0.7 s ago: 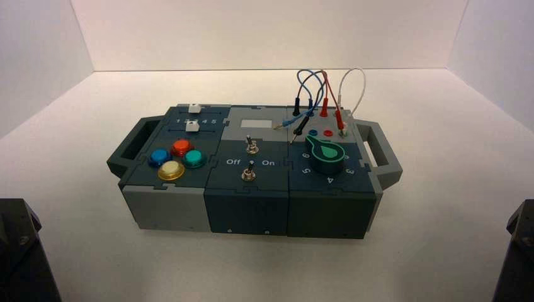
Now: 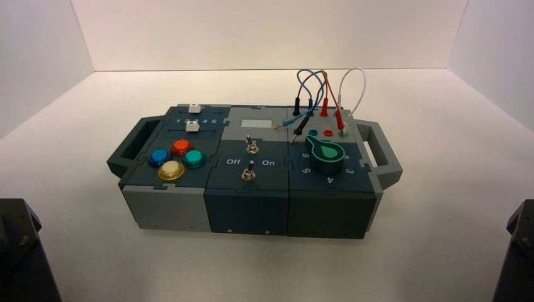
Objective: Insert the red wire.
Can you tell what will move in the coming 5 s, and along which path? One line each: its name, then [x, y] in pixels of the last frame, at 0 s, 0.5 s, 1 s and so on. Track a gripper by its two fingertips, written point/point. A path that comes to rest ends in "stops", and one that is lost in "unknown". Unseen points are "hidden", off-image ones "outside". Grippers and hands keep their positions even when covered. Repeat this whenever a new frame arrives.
robot's left gripper: outside [139, 9]/[139, 9] [146, 17]/[146, 17] [146, 17]/[146, 17] [146, 18]/[146, 18] [146, 18]/[146, 18] [146, 16]/[146, 16] [146, 12]/[146, 12] stops
robot's right gripper: outside [379, 17]/[418, 24] [344, 79]/[383, 71] [328, 92]/[364, 80] [325, 109]/[359, 95] [327, 115]/[354, 103] [334, 116]/[341, 113] [331, 81]/[339, 79] [325, 93]/[333, 92] [324, 101]/[332, 100] [326, 107]/[334, 105]

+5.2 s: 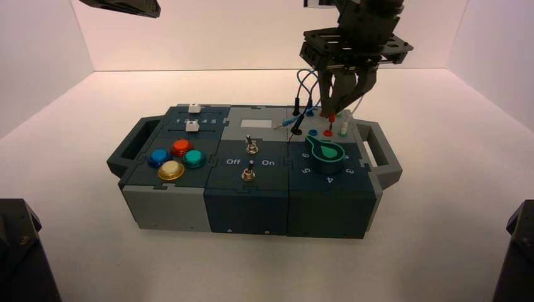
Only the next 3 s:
robot's right gripper: [328, 107]/[335, 105] [326, 109]/[334, 108] [325, 109]/[333, 108] [325, 113]/[333, 111] [328, 119]/[336, 117] [322, 124]/[330, 122] [311, 127]/[337, 120]

